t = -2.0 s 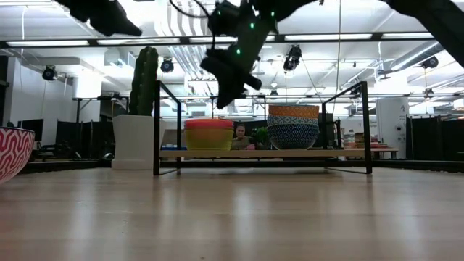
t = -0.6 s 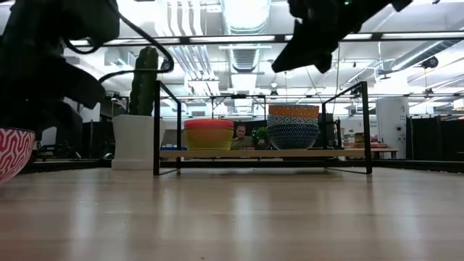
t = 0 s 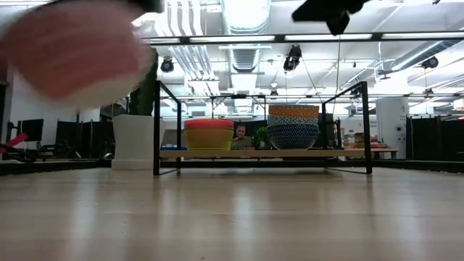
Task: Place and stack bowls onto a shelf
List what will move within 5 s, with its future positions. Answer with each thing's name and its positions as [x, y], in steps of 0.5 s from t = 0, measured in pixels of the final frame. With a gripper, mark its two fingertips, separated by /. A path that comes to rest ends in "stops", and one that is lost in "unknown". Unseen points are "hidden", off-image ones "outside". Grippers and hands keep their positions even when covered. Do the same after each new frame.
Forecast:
red patterned bowl: [78, 55] [246, 17] [268, 73] [278, 85] [287, 99] [288, 110] [287, 111] [288, 113] [290, 114] stops
robot's left gripper: [110, 93]/[110, 93] [239, 29]/[239, 28] [254, 78]/[254, 77] [267, 83]/[268, 82] [274, 96]/[275, 96] [276, 93]/[281, 92] [257, 18]/[261, 13] outside outside outside outside
robot's right gripper: [291, 15]/[291, 15] [301, 4]/[301, 4] outside outside outside outside [300, 50]/[300, 50] [283, 90]/[283, 90] [278, 100]/[278, 100] [282, 91]/[282, 91] [288, 80]/[288, 80]

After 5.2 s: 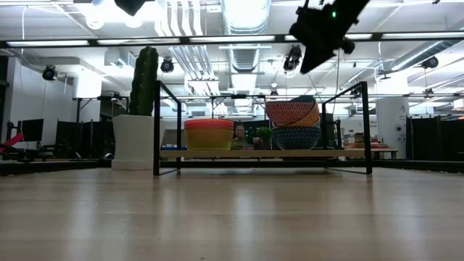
red patterned bowl: [291, 115] [291, 115] [291, 115] [290, 114] [283, 113] [276, 112] [276, 112] [275, 112] [275, 110] [274, 108] [272, 105]
orange patterned bowl: [296, 118] [296, 118] [296, 118] [294, 118] [288, 117] [282, 116] [282, 116] [281, 116] [280, 115] stops
teal patterned bowl: [295, 128] [295, 128] [295, 128] [294, 128] [288, 128] [282, 127] [282, 127] [281, 127] [280, 126] stops
navy patterned bowl: [296, 137] [296, 137] [296, 137] [295, 137] [288, 137] [282, 136] [282, 136] [281, 136] [279, 136] stops
robot's left gripper: outside [213, 32]/[213, 28] [240, 68]/[242, 66] [249, 87]/[252, 87] [249, 88]/[253, 88] [256, 78]/[258, 79] [256, 84]/[257, 90] [259, 91]/[260, 97] [267, 115]/[265, 120] [270, 113]/[269, 114] [276, 106]/[276, 107]
robot's right gripper: [301, 72]/[301, 72] [315, 75]/[315, 75] [308, 103]/[308, 103] [305, 113]/[305, 113] [301, 115]/[301, 115] [296, 114]/[296, 114] [296, 114]/[296, 114] [295, 114]/[295, 114] stops

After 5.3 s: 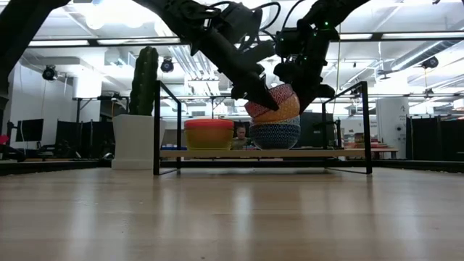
red patterned bowl: [271, 104] [265, 105] [258, 107] [258, 107] [259, 107] [260, 106] [263, 106] stops
orange patterned bowl: [276, 113] [268, 115] [260, 117] [260, 117] [261, 116] [263, 116] [265, 116] stops
teal patterned bowl: [276, 125] [271, 124] [266, 122] [266, 122] [267, 122] [268, 122] [271, 122] stops
navy patterned bowl: [275, 136] [270, 136] [265, 136] [265, 136] [266, 136] [267, 136] [270, 136] stops
robot's left gripper: [276, 106]/[276, 107] [272, 99]/[271, 102] [269, 85]/[268, 89] [240, 79]/[236, 79] [223, 93]/[222, 96] [230, 106]/[230, 108] [236, 107]/[237, 109] [241, 105]/[242, 106] [231, 95]/[231, 95] [210, 61]/[210, 59] [208, 59]/[207, 57]
robot's right gripper: [293, 113]/[293, 113] [293, 111]/[293, 111] [297, 96]/[297, 96] [300, 73]/[300, 73] [298, 59]/[298, 59] [297, 61]/[297, 61] [295, 67]/[295, 67] [296, 68]/[296, 68] [303, 62]/[303, 62] [306, 68]/[306, 68] [291, 73]/[291, 73]

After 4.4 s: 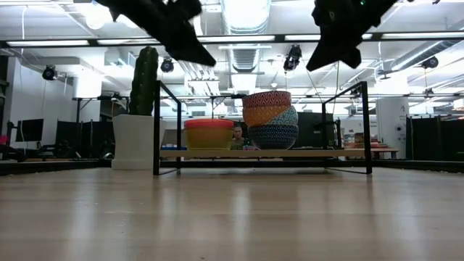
robot's left gripper: [214, 68]/[214, 67] [208, 56]/[207, 53] [209, 62]/[208, 61] [223, 77]/[223, 78] [234, 99]/[235, 99] [235, 103]/[236, 104] [237, 101]/[238, 102] [235, 104]/[236, 104] [238, 101]/[238, 101] [239, 109]/[239, 109] [247, 99]/[247, 99]
robot's right gripper: [307, 65]/[307, 65] [292, 74]/[292, 74] [288, 84]/[288, 84] [294, 83]/[294, 83] [300, 101]/[300, 101] [300, 105]/[300, 105] [297, 107]/[297, 107] [291, 90]/[291, 90] [296, 99]/[296, 99] [294, 108]/[294, 108] [295, 115]/[295, 115]

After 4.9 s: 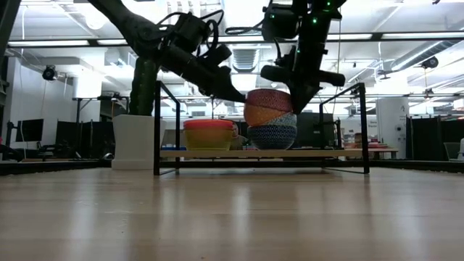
robot's left gripper: [246, 101]/[246, 101] [247, 99]/[247, 99] [241, 91]/[241, 91] [218, 52]/[218, 52] [217, 49]/[217, 49] [221, 48]/[221, 48] [205, 33]/[204, 30] [138, 10]/[136, 6] [113, 23]/[109, 19] [114, 39]/[110, 35] [115, 38]/[111, 35]
robot's right gripper: [294, 113]/[294, 113] [294, 118]/[294, 118] [297, 95]/[297, 95] [282, 73]/[282, 73] [292, 70]/[292, 70] [288, 71]/[291, 74] [291, 51]/[291, 53] [323, 35]/[321, 37] [352, 41]/[349, 44] [368, 38]/[365, 41] [373, 42]/[370, 44]

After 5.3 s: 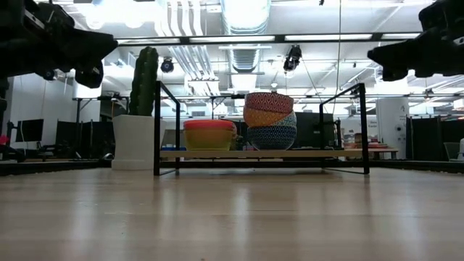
robot's left gripper: [116, 44]/[113, 41] [119, 51]/[116, 48] [120, 55]/[117, 52] stops
robot's right gripper: [374, 56]/[370, 58] [363, 69]/[361, 71] stops

